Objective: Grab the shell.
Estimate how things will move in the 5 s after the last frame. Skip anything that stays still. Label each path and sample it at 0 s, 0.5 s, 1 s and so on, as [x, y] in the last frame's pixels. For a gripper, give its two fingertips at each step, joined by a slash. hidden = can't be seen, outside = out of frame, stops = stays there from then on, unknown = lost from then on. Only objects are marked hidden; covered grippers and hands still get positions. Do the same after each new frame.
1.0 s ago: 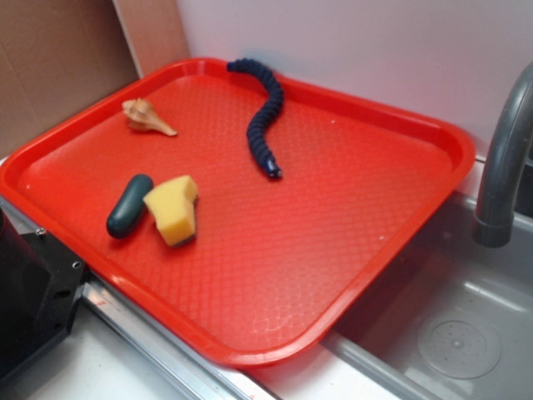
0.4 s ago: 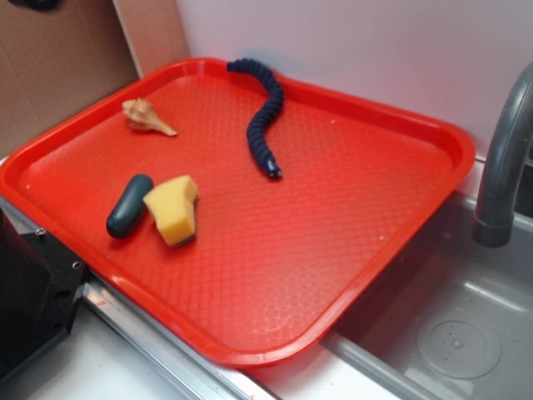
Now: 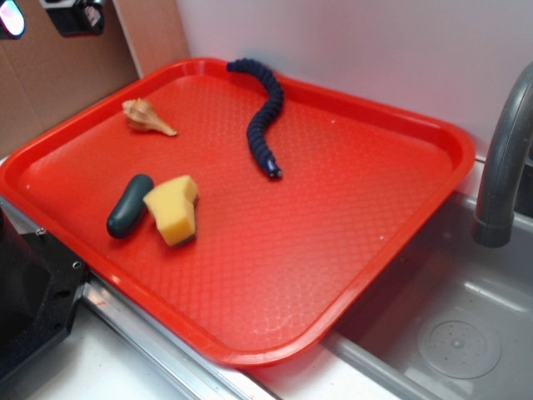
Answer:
tan spiral seashell: [147, 118] [147, 118] [152, 125] [157, 132] [157, 133] [156, 134] [156, 134] [156, 134] [140, 146] [138, 149] [154, 145]
black robot gripper: [13, 37]/[71, 34] [41, 70]/[99, 56] [85, 114]/[141, 96] [98, 111]/[149, 96] [102, 70]/[145, 62] [106, 29]/[142, 28] [106, 33]/[142, 29] [101, 104]/[146, 82] [87, 163]/[137, 132] [63, 169]/[112, 144] [51, 151]/[114, 137]

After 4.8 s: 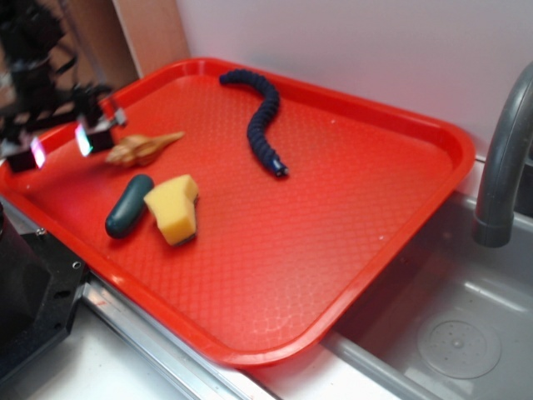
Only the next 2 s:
tan spiral seashell: [141, 149] [168, 141] [168, 141] [172, 138] [187, 128]
black robot gripper: [32, 168]/[94, 152] [73, 135]/[136, 124] [95, 138]/[147, 133] [119, 153]/[169, 156] [157, 148]/[199, 152]

